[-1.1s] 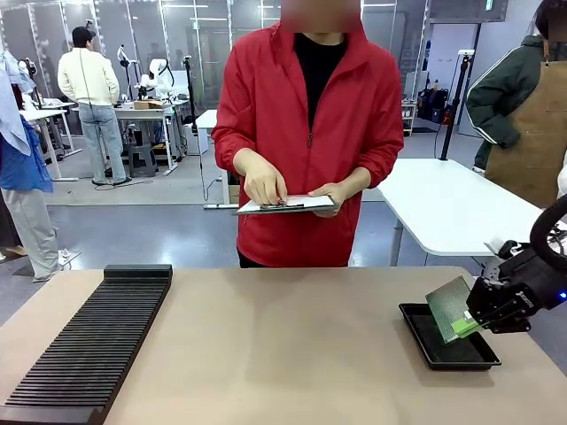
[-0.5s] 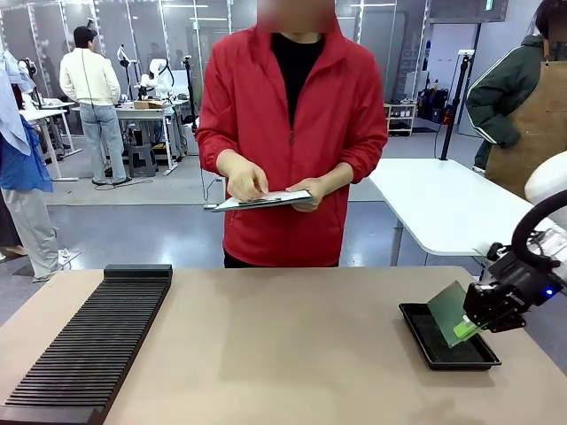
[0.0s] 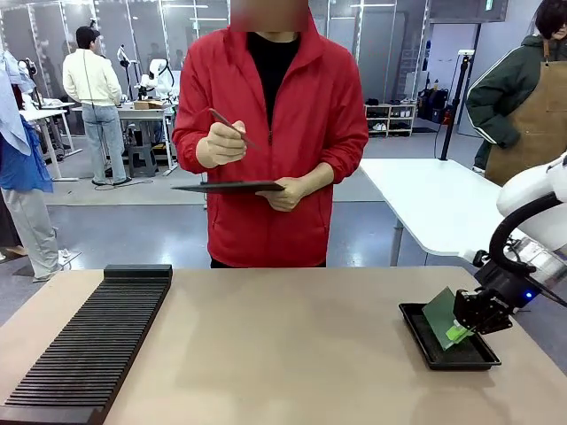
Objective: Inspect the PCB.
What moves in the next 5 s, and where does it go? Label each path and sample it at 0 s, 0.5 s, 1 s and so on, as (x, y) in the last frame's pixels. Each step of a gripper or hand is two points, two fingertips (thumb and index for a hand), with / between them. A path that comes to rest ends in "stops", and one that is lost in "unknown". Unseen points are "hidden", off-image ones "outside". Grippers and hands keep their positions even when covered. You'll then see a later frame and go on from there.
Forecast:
green circuit board: (447, 319) (439, 322) (438, 327) (441, 330) (442, 334) stops
hand on the left: (242, 129)/(241, 136) (250, 174)/(251, 184) (252, 176)/(252, 184) (252, 175)/(253, 184) (261, 177)/(261, 185) (261, 177)/(260, 186) (251, 175)/(249, 184) (241, 172)/(239, 181) (252, 171)/(249, 180) (267, 172)/(261, 181) (248, 183)/(234, 186)
hand on the right: (273, 183)/(257, 193) (272, 189)/(275, 202) (279, 190)/(283, 205) (282, 191)/(286, 206) (284, 192)/(289, 208) (289, 194)/(294, 209) (295, 194)/(300, 208) (301, 195)/(306, 208) (304, 194)/(307, 207) (300, 190)/(297, 202) (282, 181)/(267, 194)
robot's right gripper: (452, 339)/(451, 338) (443, 342)/(442, 342) (450, 345)/(431, 334) (458, 342)/(432, 331) (472, 336)/(438, 323) (475, 335)/(441, 322) (475, 334)/(440, 322) (475, 334)/(440, 321) (494, 311)/(465, 287) (544, 323)/(536, 280) outside

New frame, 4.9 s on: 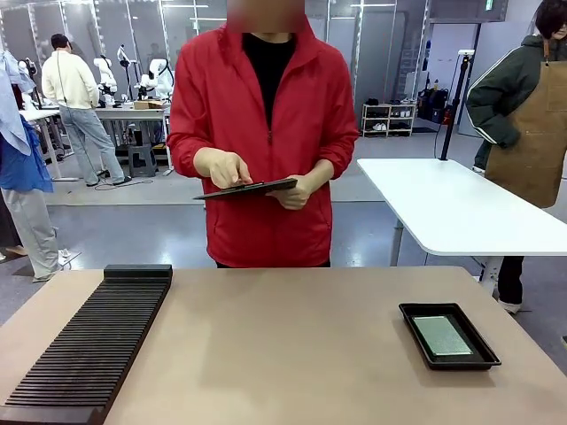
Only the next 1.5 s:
hand on the left: (249, 182)/(235, 184) (242, 190)/(229, 193) (252, 186)/(239, 189) (263, 182)/(250, 185)
hand on the right: (285, 180)/(267, 194) (268, 186)/(267, 195) (283, 182)/(276, 192) (298, 178)/(286, 190)

